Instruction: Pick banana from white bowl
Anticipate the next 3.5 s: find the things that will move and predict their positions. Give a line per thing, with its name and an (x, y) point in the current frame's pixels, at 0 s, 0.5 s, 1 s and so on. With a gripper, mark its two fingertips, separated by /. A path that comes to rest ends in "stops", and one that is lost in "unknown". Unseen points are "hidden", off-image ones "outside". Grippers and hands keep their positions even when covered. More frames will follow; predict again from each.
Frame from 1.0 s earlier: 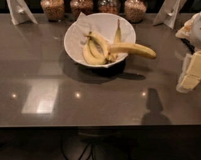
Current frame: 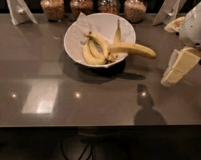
yellow banana: (132, 50) (132, 50) (132, 50) (132, 50) (132, 50) (132, 50) (133, 50) (136, 46)
robot gripper: (165, 84)/(165, 28) (150, 77)/(153, 24) (139, 72)/(145, 22) (136, 67)/(141, 30) (134, 62)/(137, 38) (132, 58)/(135, 44) (133, 57)/(135, 44) (136, 53)/(139, 40)

